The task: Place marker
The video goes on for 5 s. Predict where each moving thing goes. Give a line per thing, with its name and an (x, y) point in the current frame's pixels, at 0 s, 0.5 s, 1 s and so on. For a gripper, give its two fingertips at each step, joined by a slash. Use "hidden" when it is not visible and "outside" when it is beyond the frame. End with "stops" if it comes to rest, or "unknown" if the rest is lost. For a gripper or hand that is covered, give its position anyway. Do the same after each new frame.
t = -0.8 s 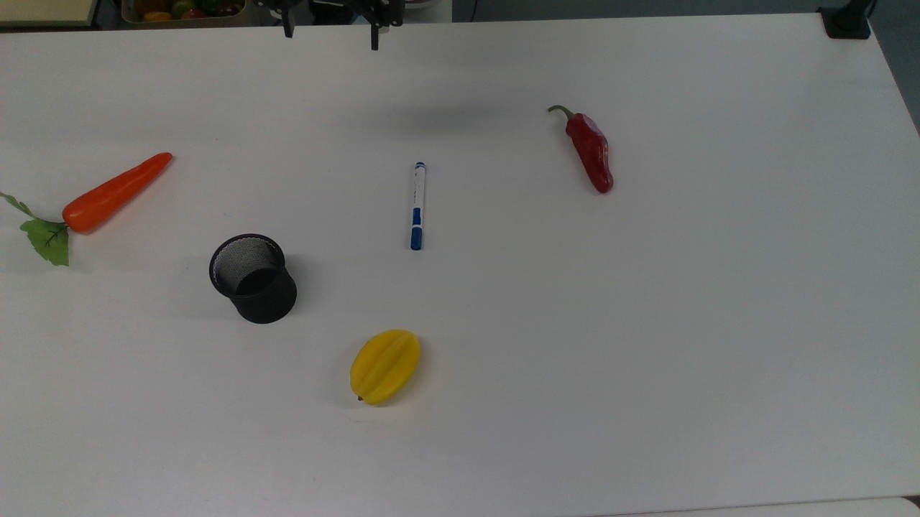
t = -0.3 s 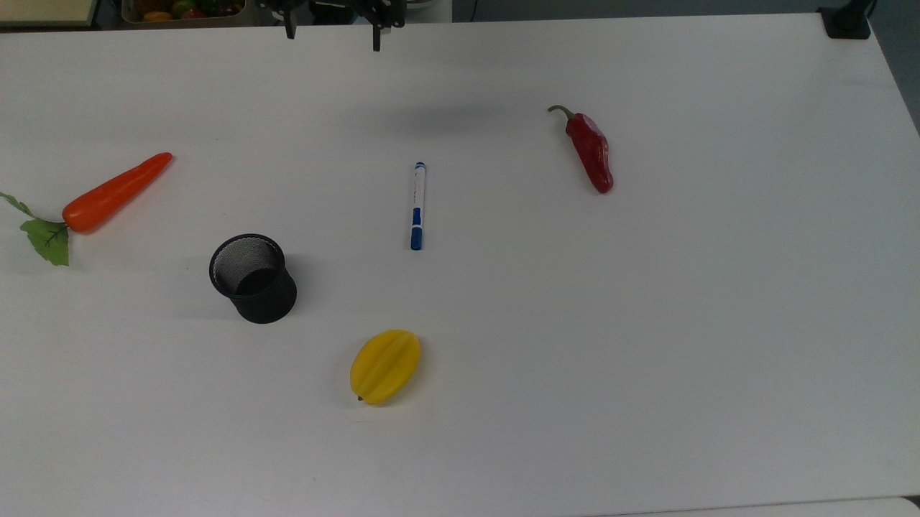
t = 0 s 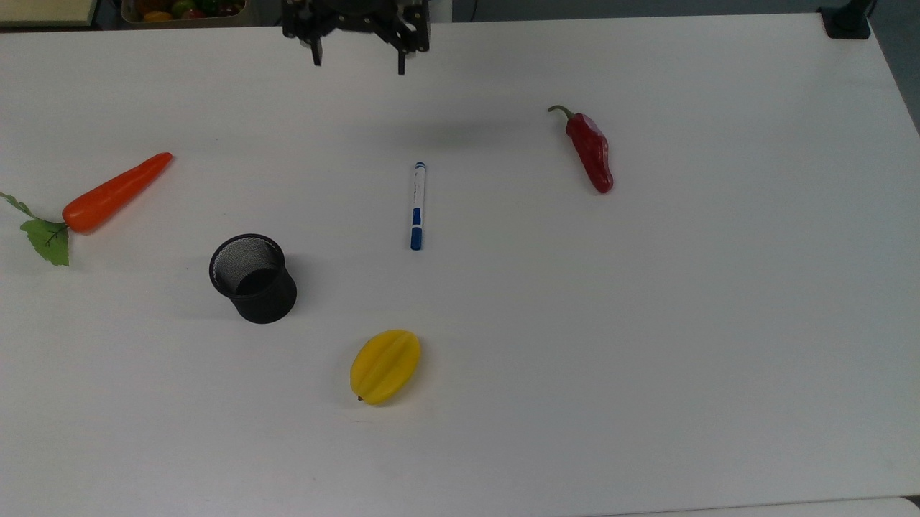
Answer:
white marker with blue cap: (418, 205) (418, 205) (418, 205) (418, 205) (418, 205) (420, 206) (420, 200) (396, 152) (328, 153) (231, 189) (216, 256)
gripper: (322, 61)/(397, 69) (379, 122)/(448, 130) (398, 172)/(462, 178) (403, 200)/(462, 206) (405, 221)/(444, 225) (415, 225)/(429, 227) (415, 222)/(426, 223) (389, 174)/(401, 175) (312, 170)/(325, 173) (214, 199)/(227, 203) (192, 266)/(205, 271)

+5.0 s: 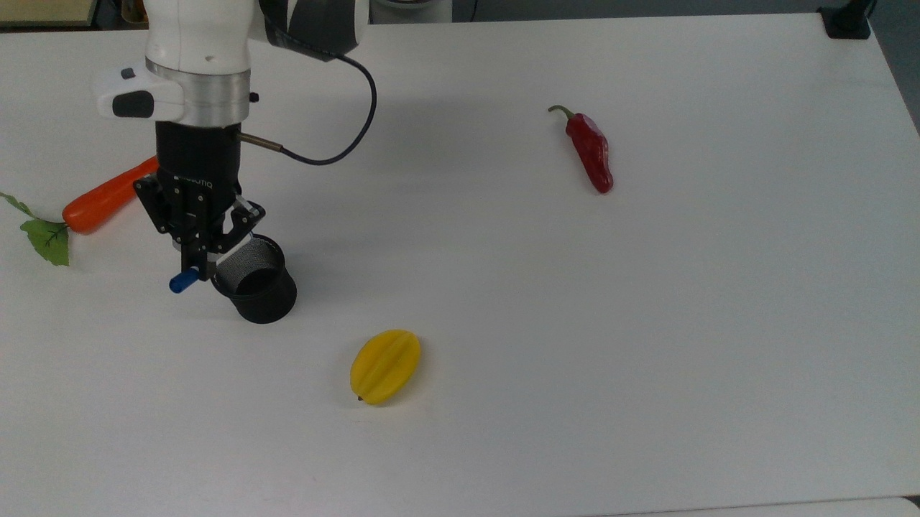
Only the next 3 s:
white marker with blue cap: (216, 258) (230, 274) (242, 266) (243, 280) stops
gripper: (193, 268)/(206, 273) (207, 290)/(219, 294) (198, 285)/(235, 297) (192, 267)/(264, 288) (282, 176)/(357, 193) (330, 84)/(408, 94) (307, 22)/(384, 32)

